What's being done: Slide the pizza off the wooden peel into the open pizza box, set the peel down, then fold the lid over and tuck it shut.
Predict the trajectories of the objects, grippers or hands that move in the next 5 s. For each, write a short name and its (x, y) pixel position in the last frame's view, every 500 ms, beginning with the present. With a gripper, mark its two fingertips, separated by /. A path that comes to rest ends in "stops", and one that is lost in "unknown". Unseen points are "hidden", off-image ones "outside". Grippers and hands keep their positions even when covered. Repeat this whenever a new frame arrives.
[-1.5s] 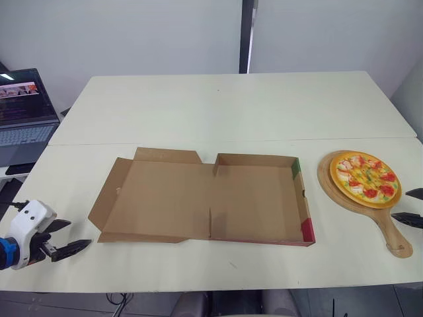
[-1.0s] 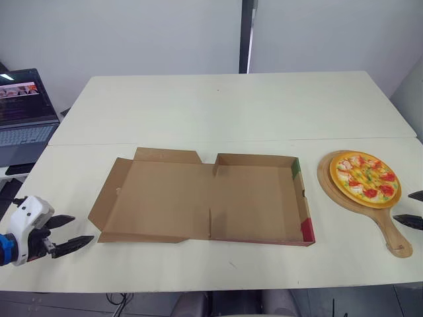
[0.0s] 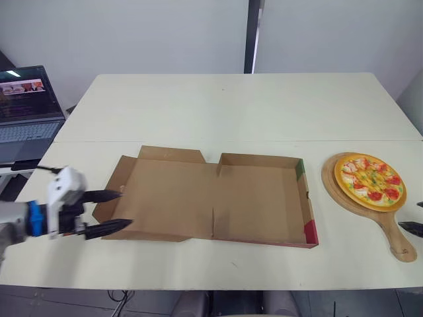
pizza: (370, 182) (369, 181) (367, 180) (364, 178) (375, 156) (339, 136) (299, 151) (282, 166) (256, 201) (249, 208) (248, 207)
wooden pizza peel: (366, 194) (364, 194) (363, 193) (360, 191) (370, 168) (338, 148) (302, 159) (299, 158) (313, 140) (340, 132) (360, 166)
left gripper: (123, 194)/(133, 221) (169, 190)/(173, 224) (215, 186)/(212, 227) (231, 178)/(227, 219) (217, 169)/(217, 208) (201, 172)/(204, 209) (187, 186)/(189, 226) (186, 192)/(187, 233) (188, 193)/(188, 235) (195, 190)/(195, 232) (211, 180)/(211, 225)
right gripper: (416, 204)/(398, 223) (405, 210)/(388, 224) (394, 216)/(378, 224) (389, 219)/(376, 223) (406, 198)/(393, 204) (384, 169)/(372, 181) (350, 166)/(344, 182) (345, 160)/(341, 176) (361, 145)/(355, 162) (385, 146)/(377, 160) (394, 189)/(383, 197)

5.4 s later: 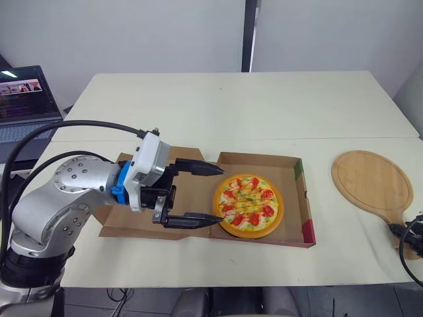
cardboard pizza box: (205, 197) (200, 197) (206, 197) (206, 197) (204, 197) (203, 196) (204, 196) (204, 195) (201, 194) (199, 192) (198, 188)
left gripper: (225, 172)/(224, 219) (198, 181)/(200, 221) (190, 187)/(191, 227) (190, 189)/(192, 229) (164, 201)/(166, 226) (130, 215)/(134, 222) (114, 234)/(114, 239) (114, 221)/(113, 238) (121, 211)/(121, 233) (122, 212)/(124, 225) (121, 212)/(123, 218)
right gripper: (401, 223)/(388, 226) (398, 174)/(371, 192) (279, 171)/(278, 174) (273, 180)/(273, 183) (269, 175)/(268, 178) (265, 166)/(264, 170) (252, 158)/(251, 177) (249, 153)/(249, 188) stops

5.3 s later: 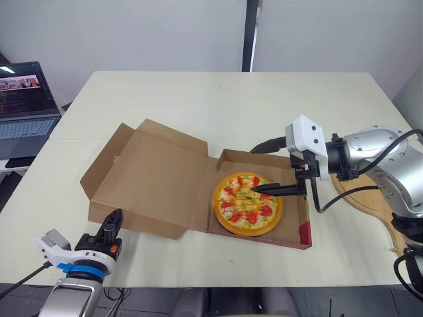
pizza: (247, 204) (247, 204) (247, 204) (247, 204) (247, 204) (238, 202) (234, 198) (224, 197) (212, 195) (208, 195) (208, 195)
cardboard pizza box: (198, 187) (202, 193) (202, 193) (202, 192) (202, 192) (195, 179) (197, 166) (215, 161) stops
left gripper: (120, 209)/(122, 215) (107, 217)/(108, 225) (112, 216)/(114, 227) (114, 215)/(116, 221) (115, 213)/(116, 217) (105, 182)/(106, 186) (112, 148)/(113, 152) (149, 111)/(149, 114) (171, 97)/(170, 99) (174, 94)/(173, 97) (174, 93)/(173, 95)
right gripper: (250, 152)/(250, 189) (249, 153)/(249, 190) (247, 153)/(248, 191) (246, 155)/(247, 193) (246, 155)/(247, 193) (281, 148)/(280, 162) (292, 160)/(291, 163) (284, 188)/(284, 190) (268, 203)/(268, 206) (270, 176)/(266, 184) (280, 113)/(264, 124)

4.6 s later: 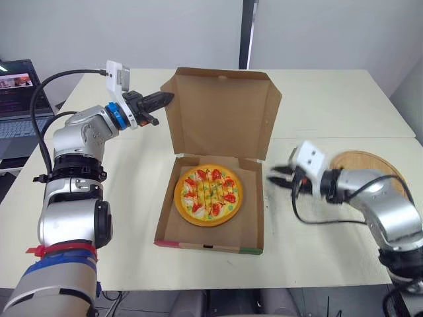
pizza: (208, 195) (208, 195) (208, 191) (208, 187) (207, 184) (205, 184) (204, 185) (202, 186) (201, 187) stops
wooden pizza peel: (374, 193) (373, 192) (369, 189) (366, 185) (362, 182) (359, 182) (358, 182) (357, 183) stops
cardboard pizza box: (216, 160) (216, 159) (216, 153) (215, 146) (212, 145) (207, 152) (204, 159) (202, 166) (200, 174) (198, 182) (196, 184)
left gripper: (174, 94)/(173, 96) (174, 92)/(173, 95) (174, 86)/(173, 89) (174, 80)/(173, 83) (169, 81)/(168, 84) (158, 93)/(158, 96) (154, 106)/(153, 109) (150, 119)/(149, 123) (148, 133)/(148, 137) (146, 147)/(146, 151) (144, 149)/(145, 154)
right gripper: (271, 168)/(266, 178) (282, 99)/(263, 111) (278, 92)/(265, 100) (274, 85)/(268, 90) (269, 87)/(266, 89) (262, 101)/(259, 103) (257, 112)/(255, 114) (253, 124)/(251, 126) (251, 135)/(249, 138) (249, 146)/(247, 150) (247, 148)/(245, 151)

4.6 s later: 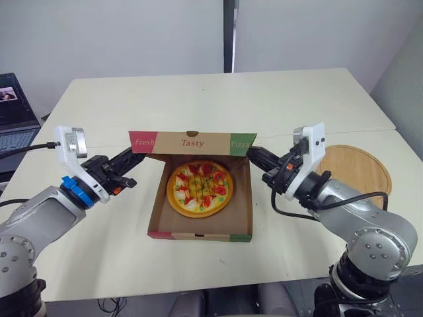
cardboard pizza box: (198, 184) (195, 185) (193, 186) (190, 191) (188, 197) (187, 197) (187, 197) (189, 198) (188, 199) stops
left gripper: (145, 149)/(146, 154) (144, 149)/(145, 154) (142, 149)/(143, 153) (138, 158)/(139, 162) (135, 174)/(136, 179) (134, 182)/(135, 187) (135, 182)/(137, 186) (132, 178)/(135, 182) (102, 159)/(114, 162) (126, 157)/(135, 164) (163, 184)/(165, 188)
right gripper: (249, 149)/(247, 152) (247, 148)/(245, 151) (245, 148)/(243, 151) (244, 155)/(242, 158) (244, 176)/(242, 179) (245, 183)/(239, 192) (269, 182)/(259, 195) (243, 156)/(242, 158) (238, 171)/(237, 174) (234, 184)/(233, 187) (237, 183)/(236, 186)

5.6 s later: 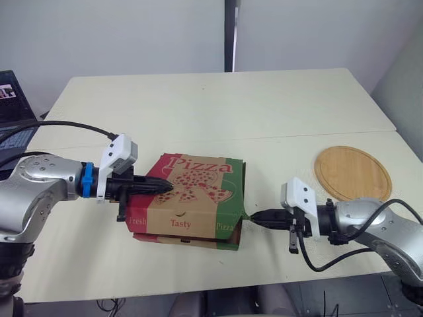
left gripper: (172, 185)/(174, 188) (177, 189)/(179, 192) (182, 194)/(183, 197) stops
right gripper: (251, 216)/(250, 219) (252, 218)/(251, 220) (254, 220)/(253, 222) (251, 220)/(250, 228) (235, 215)/(231, 242) (240, 216)/(238, 236) (246, 217)/(245, 229) (249, 218)/(249, 224) (240, 222)/(239, 226) (237, 218)/(235, 229) (243, 207)/(237, 231)

